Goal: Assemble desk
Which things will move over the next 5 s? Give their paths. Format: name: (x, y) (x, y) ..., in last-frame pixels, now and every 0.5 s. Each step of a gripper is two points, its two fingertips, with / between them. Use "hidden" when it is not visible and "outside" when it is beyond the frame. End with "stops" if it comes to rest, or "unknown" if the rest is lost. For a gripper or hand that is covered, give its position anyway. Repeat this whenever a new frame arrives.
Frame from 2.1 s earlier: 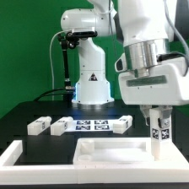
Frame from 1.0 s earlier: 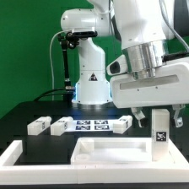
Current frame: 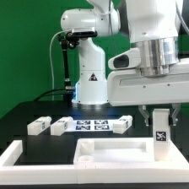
robot gripper: (150, 125)/(172, 126) (152, 124)/(168, 127) (157, 123)/(164, 128) (162, 123)/(162, 129) (164, 121)/(159, 127) (162, 112)/(159, 117) (159, 103)/(159, 107) (151, 95)/(157, 97) (138, 97)/(155, 96) (127, 104)/(154, 101) (120, 109)/(150, 107)

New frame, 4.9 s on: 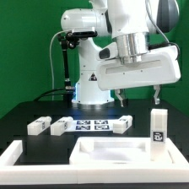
white desk leg: (123, 124) (123, 124) (123, 124) (123, 124) (123, 124) (123, 124) (121, 124) (120, 124) (115, 110) (110, 96) (105, 92)
robot gripper: (125, 107)/(156, 104) (106, 113)/(134, 112) (99, 114)/(125, 114) (101, 120)/(125, 122) (102, 124)/(126, 127) (103, 126)/(127, 129) (109, 127)/(123, 129) (110, 127)/(122, 129) (104, 110)/(118, 110) (98, 92)/(113, 91) (93, 83)/(110, 81)

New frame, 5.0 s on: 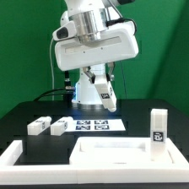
white desk leg: (105, 92) (100, 95) (93, 93) (87, 100) (85, 111) (82, 119) (78, 125) (82, 128) (82, 130) (82, 133) (82, 133)
robot gripper: (93, 83)/(110, 81) (88, 80)/(105, 78) (82, 75)/(101, 73) (76, 80)/(96, 79) (74, 90)/(95, 89) (72, 98)/(93, 97) (68, 103)/(89, 103) (71, 107)/(93, 106) (70, 109)/(97, 109) (68, 112)/(102, 112) (66, 112)/(104, 112)

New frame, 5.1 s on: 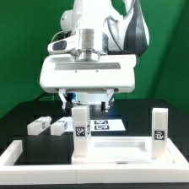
white desk leg: (82, 133) (82, 133) (82, 133) (82, 133) (85, 134) (85, 134) (85, 135) (85, 135) (86, 135) stops
robot gripper: (66, 112)/(104, 112) (66, 110)/(103, 109) (67, 112)/(102, 109) (69, 117)/(99, 116) (74, 117)/(92, 118) (80, 118)/(88, 120) (81, 118)/(91, 121) (71, 119)/(101, 119) (71, 120)/(105, 118) (76, 120)/(100, 120) (79, 120)/(91, 123)

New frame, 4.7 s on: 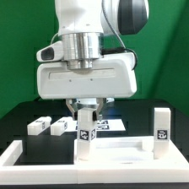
robot gripper: (76, 120)/(97, 120) (81, 120)/(87, 124) (76, 121)/(96, 124) (73, 122)/(98, 124) (74, 123)/(97, 124) (76, 124)/(97, 124) (83, 122)/(93, 127) (83, 123)/(89, 128) (75, 126)/(97, 129) (71, 127)/(104, 125) (73, 127)/(104, 125)

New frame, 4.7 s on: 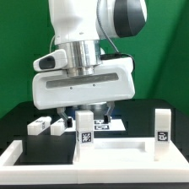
robot gripper: (69, 127)/(107, 123) (75, 126)/(102, 126) (81, 125)/(97, 129) (92, 125)/(92, 131) (88, 125)/(98, 132) (86, 124)/(107, 129) (92, 120)/(115, 124) (105, 115)/(126, 119) (115, 115)/(126, 122) (115, 116)/(124, 123) (116, 130)/(118, 139)

